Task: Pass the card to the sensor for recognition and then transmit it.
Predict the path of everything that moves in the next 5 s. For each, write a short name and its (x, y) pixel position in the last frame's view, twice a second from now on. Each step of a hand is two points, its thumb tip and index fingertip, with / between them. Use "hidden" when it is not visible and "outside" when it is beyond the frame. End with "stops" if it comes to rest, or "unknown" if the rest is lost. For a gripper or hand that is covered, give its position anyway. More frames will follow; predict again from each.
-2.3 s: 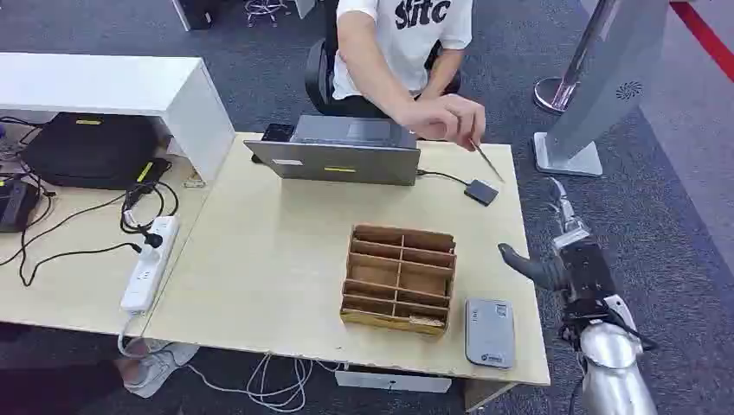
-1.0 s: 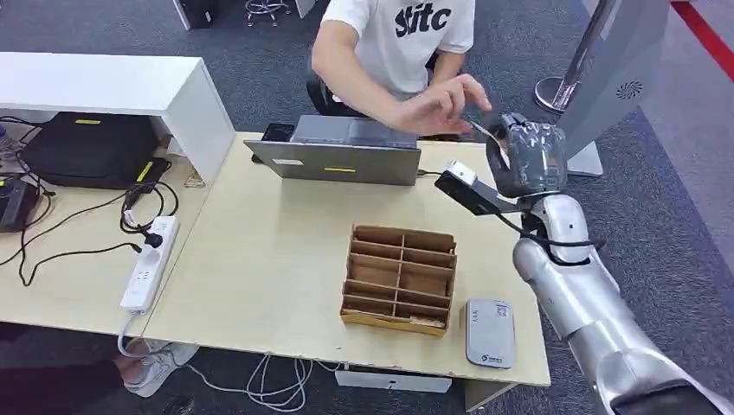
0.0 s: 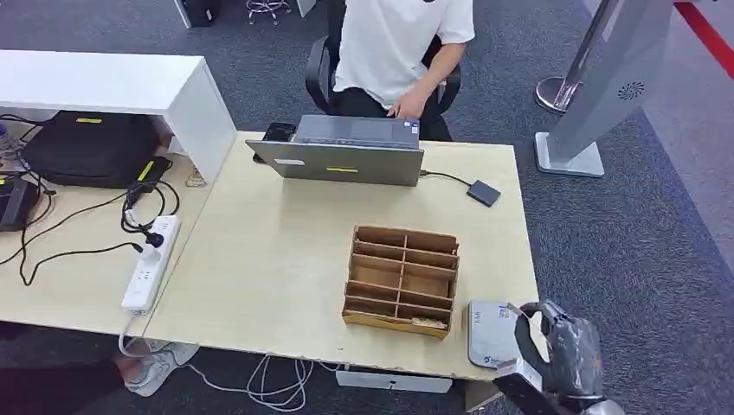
thin card: (522, 314) (508, 335) (501, 347) (506, 341) (505, 295) (480, 221) (440, 178) (401, 135) (377, 109) (385, 105) (385, 105)
robot hand: (522, 318)/(524, 307) (508, 337)/(509, 326) (501, 348)/(501, 337) (506, 343)/(506, 332) (505, 298)/(505, 287) (480, 226)/(482, 208) (446, 193)/(454, 158) (411, 160)/(425, 108) (404, 191)/(431, 119) (439, 321)/(475, 246) (451, 370)/(477, 303)
human hand on the left: outside outside outside outside (394, 12)/(405, 14) (395, 35)/(403, 43) (384, 63)/(388, 70) (372, 90)/(372, 97) (372, 109)/(366, 115) (384, 104)/(379, 115) (389, 100)/(387, 115)

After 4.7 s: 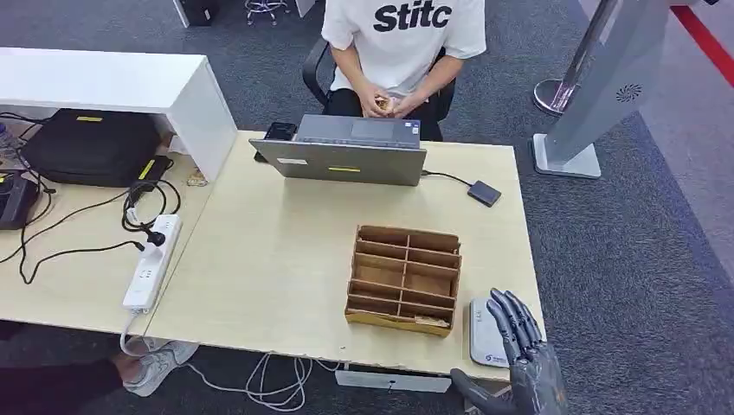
beige paper card: (429, 322) (429, 322) (429, 322) (429, 322) (429, 322) (429, 322) (429, 322) (429, 322) hidden hidden (431, 191)
robot hand: (453, 374)/(490, 303) (450, 367)/(468, 303) (441, 363)/(456, 300) (429, 347)/(435, 285) (422, 340)/(421, 278) (421, 340)/(421, 279) (423, 342)/(422, 281) (424, 342)/(422, 292) (427, 335)/(424, 312) (433, 318)/(431, 304) (432, 227)/(432, 214)
human hand on the left: (388, 99)/(384, 114) (390, 101)/(389, 116) (388, 100)/(387, 116) (388, 101)/(387, 116) (389, 101)/(387, 116) (389, 101)/(387, 116) (389, 101)/(387, 116) (389, 101)/(387, 116) (390, 101)/(387, 116) (389, 99)/(387, 115) (391, 79)/(391, 91)

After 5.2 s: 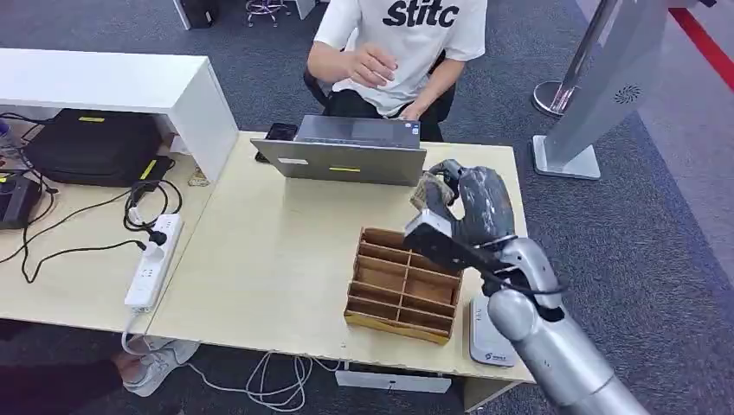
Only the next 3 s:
beige paper card: (431, 191) hidden hidden (388, 100) hidden hidden (382, 103)
robot hand: (431, 185)/(432, 171) (425, 140)/(430, 126) (439, 122)/(460, 94) (517, 202)/(545, 158) (596, 303)/(600, 264) outside outside
human hand on the left: (392, 69)/(393, 79) (409, 89)/(405, 103) (403, 100)/(397, 114) (382, 98)/(376, 110) stops
human hand on the right: (398, 117)/(405, 122) outside outside (385, 108)/(375, 115) (384, 107)/(382, 116) stops

